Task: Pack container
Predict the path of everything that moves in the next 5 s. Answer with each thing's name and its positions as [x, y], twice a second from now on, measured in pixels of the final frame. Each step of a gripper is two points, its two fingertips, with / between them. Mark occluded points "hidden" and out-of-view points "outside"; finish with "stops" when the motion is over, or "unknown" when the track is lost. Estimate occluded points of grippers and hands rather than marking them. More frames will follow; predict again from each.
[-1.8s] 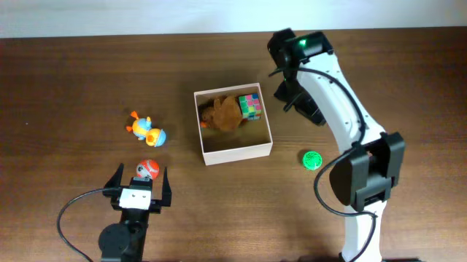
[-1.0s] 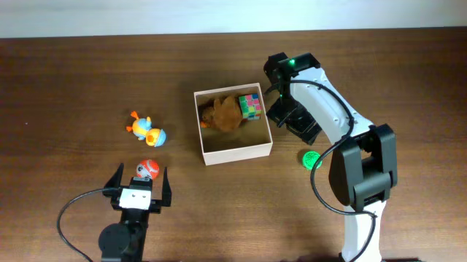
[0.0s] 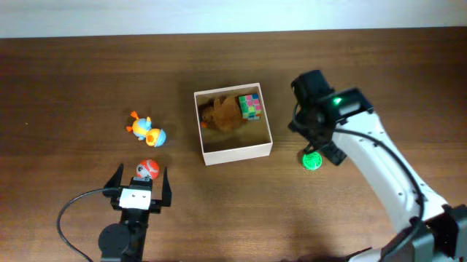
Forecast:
green round ribbed toy: [312, 160] [312, 160] [312, 160] [312, 160] [312, 160] [312, 160] [312, 162] [309, 159] [303, 133] [290, 115] [267, 119]
robot's right gripper: [304, 129]/[334, 152] [302, 136]/[326, 161] [301, 139]/[323, 163] [299, 145]/[321, 168] [307, 146]/[326, 167] [306, 150]/[321, 167] [308, 154]/[318, 165] [306, 152]/[315, 160] [301, 121]/[312, 129] [282, 106]/[294, 112] [251, 116]/[266, 119]

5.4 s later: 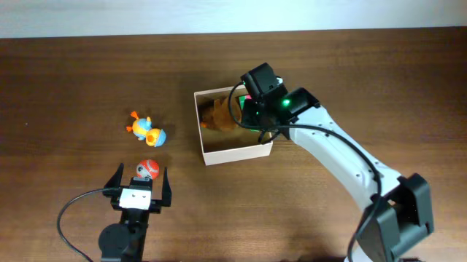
green round ribbed toy: [255, 122] [252, 125] [253, 129] [253, 130] [252, 132] [252, 133] [253, 135] [254, 136] [254, 136] [250, 137] [244, 138]
robot's right gripper: [247, 117]/[262, 119] [246, 120]/[261, 121] [246, 124]/[261, 125] [246, 128]/[261, 128] [245, 127]/[260, 127] [245, 129]/[259, 129] [243, 128]/[261, 128] [238, 116]/[257, 115] [261, 103]/[280, 103] [284, 119]/[303, 121] [274, 131]/[292, 133]

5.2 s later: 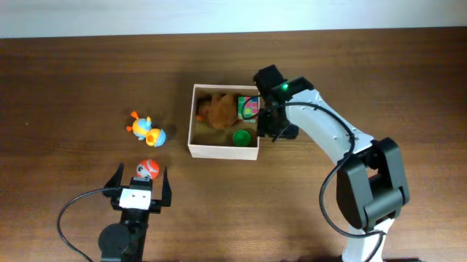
robot's left gripper: [124, 164]/[164, 168] [124, 164]/[164, 168] [124, 164]/[164, 168] [124, 164]/[164, 168] [134, 161]/[174, 170] [116, 145]/[161, 154] [138, 162]/[176, 166] [151, 162]/[185, 163] [132, 128]/[164, 115] [127, 139]/[153, 118] [131, 145]/[156, 124]
robot's right gripper: [265, 133]/[283, 135] [281, 124]/[302, 128] [301, 95]/[335, 103] [351, 88]/[384, 105] [362, 89]/[394, 107] stops

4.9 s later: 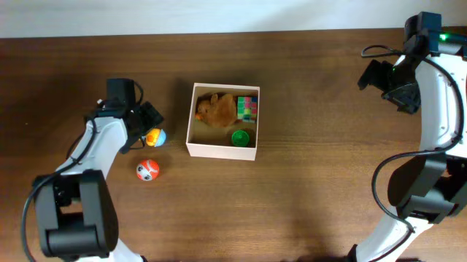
blue and orange toy duck: [147, 131] [146, 134] [144, 127] [152, 115] [174, 99] [194, 104] [201, 115] [202, 122] [205, 129] [210, 135] [211, 137]
robot's left gripper: [130, 142]/[155, 121] [144, 141]/[150, 136] [146, 132]/[149, 130] [145, 117]/[147, 116] [168, 92]/[171, 92] [201, 109]/[206, 111] [200, 119]/[204, 120] [201, 126]/[205, 128] [198, 125]/[209, 129] [195, 123]/[213, 129] [178, 108]/[202, 112]

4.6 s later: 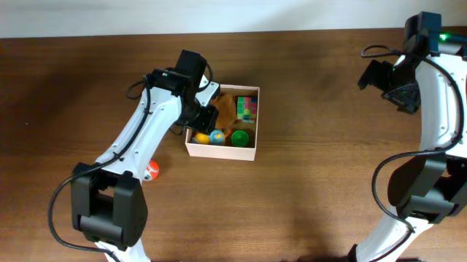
red and white ball: [147, 170] [147, 170] [147, 170] [147, 170] [149, 169] [151, 169] [155, 170] [154, 170] [153, 170] [151, 134] [155, 114]
robot's left gripper: [196, 122]/[214, 128] [164, 110]/[190, 113] [140, 133]/[168, 135] [135, 165]/[162, 162] [140, 177]/[166, 173] [140, 175]/[166, 171] [141, 168]/[166, 163] [147, 174]/[167, 171] [151, 173]/[163, 171] [147, 135]/[160, 132] [179, 109]/[193, 110]

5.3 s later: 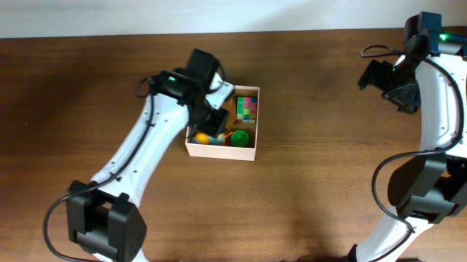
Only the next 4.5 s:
robot's left gripper: [210, 123]/[222, 129] [214, 123]/[229, 131] [215, 129]/[231, 138] [213, 127]/[233, 138] [214, 125]/[234, 136] [199, 100]/[223, 109] [124, 98]/[154, 98] [109, 107]/[141, 104] [119, 151]/[150, 141] [141, 182]/[168, 169]

